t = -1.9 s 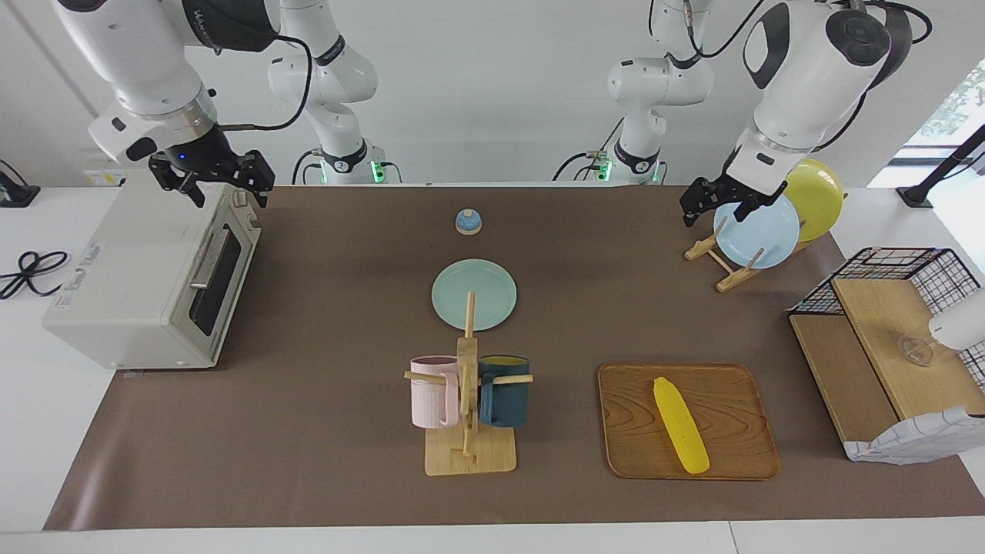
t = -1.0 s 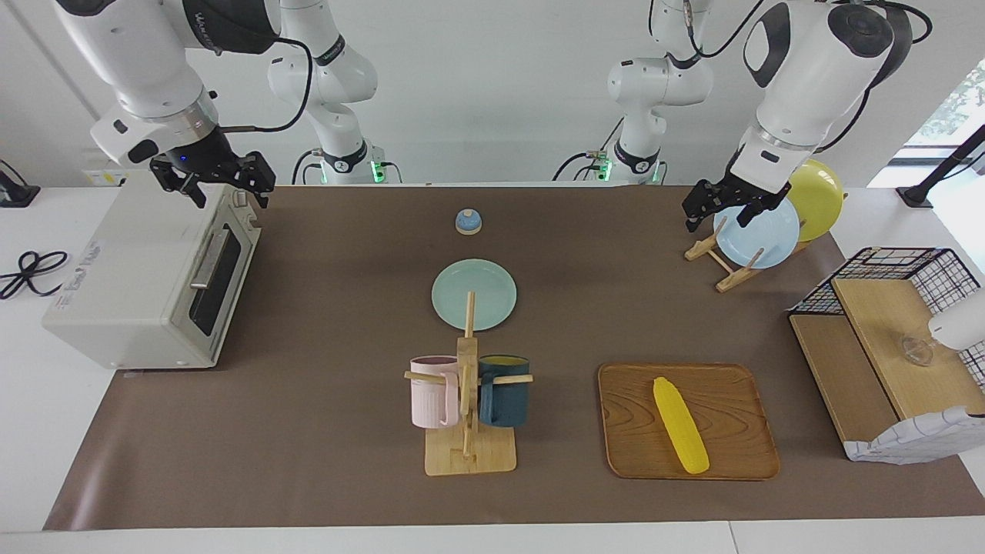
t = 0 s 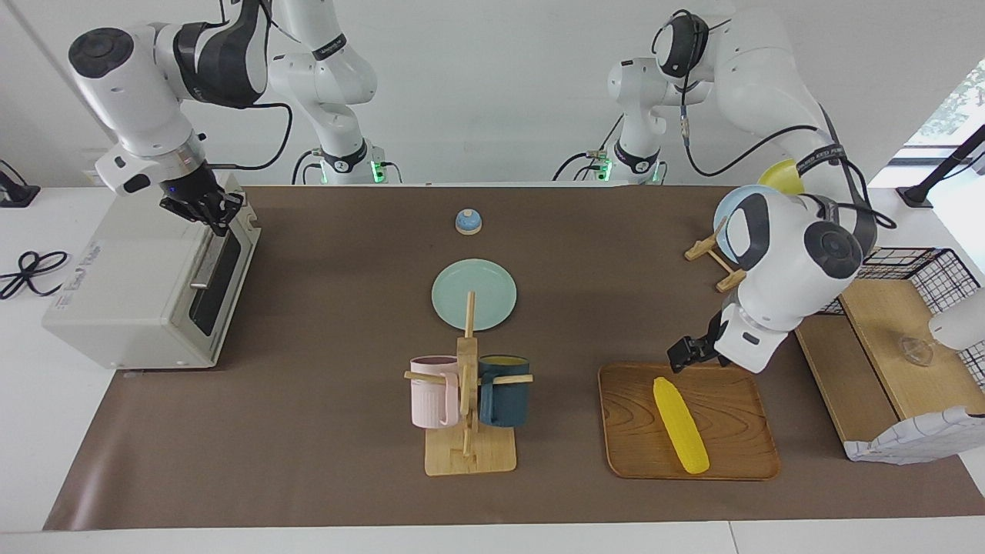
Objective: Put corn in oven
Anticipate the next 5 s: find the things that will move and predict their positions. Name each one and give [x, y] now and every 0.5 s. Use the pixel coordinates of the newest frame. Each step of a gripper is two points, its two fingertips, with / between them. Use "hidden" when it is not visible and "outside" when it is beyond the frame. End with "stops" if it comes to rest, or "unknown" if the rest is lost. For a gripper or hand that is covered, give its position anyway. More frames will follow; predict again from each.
yellow corn cob: [680, 425] [680, 425] [682, 425] [683, 425] [671, 371] [574, 303] [501, 276] [485, 282] stops
oven door with glass window: [220, 275] [220, 275] [220, 275] [221, 275] [241, 286] [259, 299] [267, 303] stops
robot's left gripper: [682, 364]/[725, 357] [664, 415]/[706, 408] [664, 419]/[705, 413] [671, 420]/[696, 417] [662, 370]/[688, 367] [560, 286]/[584, 283] [483, 266]/[506, 266] [467, 280]/[489, 280] [462, 282]/[489, 282] [471, 270]/[511, 270] [594, 262]/[637, 257]
robot's right gripper: [221, 232]/[221, 232] [219, 237]/[219, 237] [209, 239]/[210, 239] [213, 240]/[213, 240] [268, 259]/[269, 259] [308, 294]/[309, 294] [321, 305]/[322, 305] [336, 304]/[342, 303] [301, 303]/[337, 301] [276, 279]/[323, 277] [284, 273]/[334, 270]

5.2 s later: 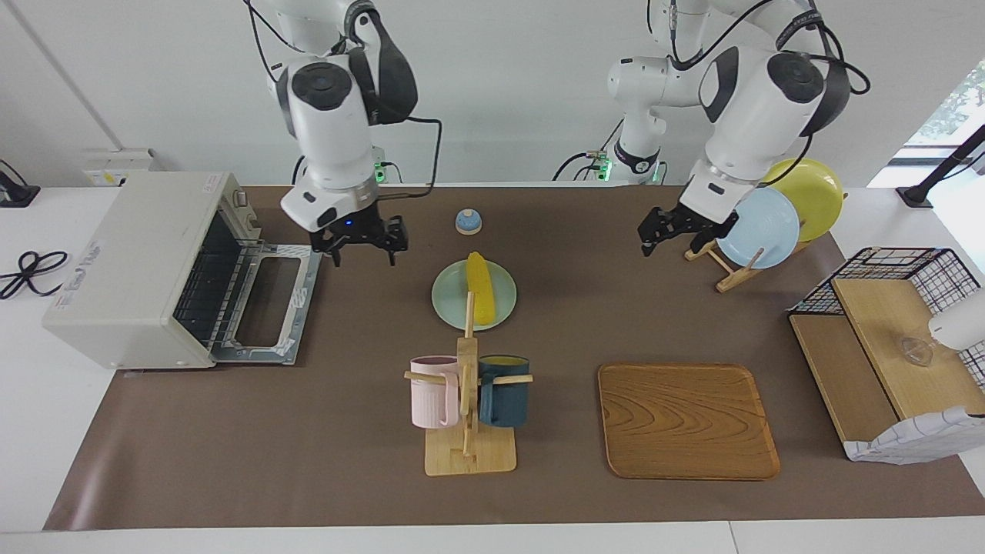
yellow corn cob: [480, 288] [480, 288] [480, 288] [480, 288] [480, 288] [480, 288] [475, 288] [401, 281] [305, 276] [224, 282] [198, 289]
light green plate: [474, 294] [474, 294] [474, 294] [474, 294] [474, 294] [474, 294] [469, 294] [406, 283] [318, 278] [235, 286] [209, 292]
robot's left gripper: [652, 252]/[696, 248] [701, 219]/[748, 215] [700, 209]/[749, 206] [695, 215]/[744, 212] [697, 224]/[745, 221] [691, 223]/[740, 221] [695, 223]/[744, 220] stops
robot's right gripper: [341, 263]/[391, 262] [459, 262]/[506, 265] [509, 283]/[552, 284] [508, 294]/[536, 293] [503, 290]/[522, 290] [508, 291]/[516, 290] [510, 289]/[512, 289] [473, 276]/[474, 276] [363, 264]/[364, 264] [271, 286]/[272, 286] [251, 289]/[252, 289]

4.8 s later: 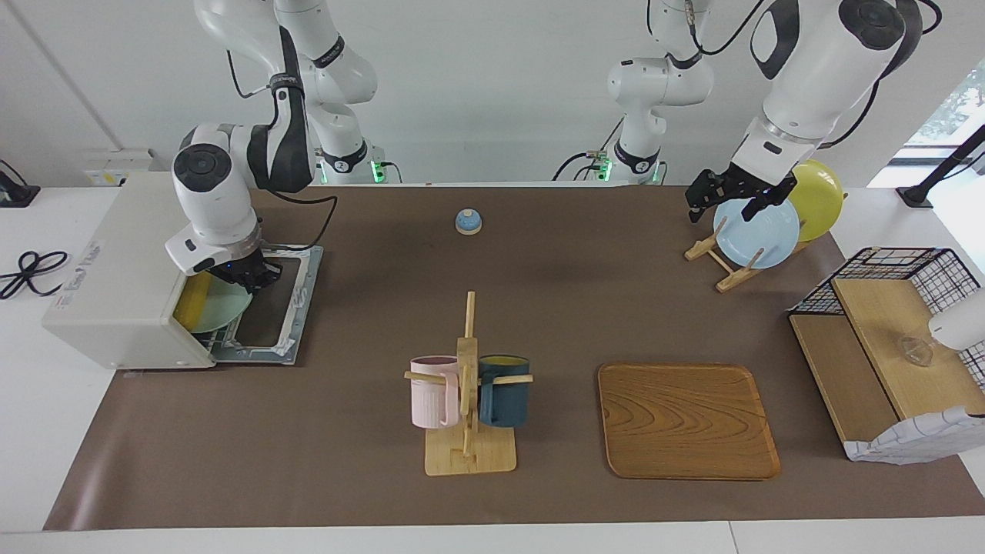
yellow corn cob: [197, 291] [200, 287] [204, 284] [215, 284] [222, 283] [222, 283] [222, 283] [222, 283] [219, 282] [203, 279] hidden
oven door with glass window: [268, 303] [268, 303] [268, 303] [268, 303] [268, 303] [268, 303] [268, 303] [268, 303] [265, 302] [247, 290] [227, 279]
robot's right gripper: [251, 291]/[252, 292] [252, 289]/[253, 289] [247, 286]/[259, 288] [248, 282]/[274, 285] [295, 285]/[300, 285] [322, 298]/[322, 298] [322, 305]/[323, 305] [314, 308]/[314, 308] [312, 306]/[313, 306] [286, 291]/[286, 291] [209, 267]/[210, 267]

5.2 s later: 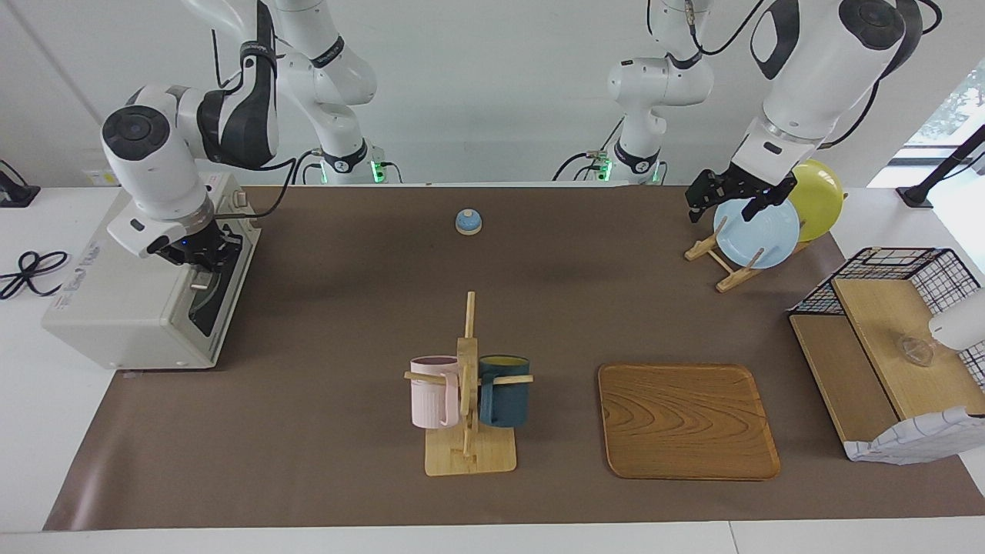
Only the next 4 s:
robot's right gripper: [206, 269]/[215, 268] [220, 267]/[242, 266] [235, 258]/[264, 256] [193, 205]/[249, 206] [211, 203]/[267, 203] [204, 202]/[258, 204] [195, 203]/[249, 206] stops

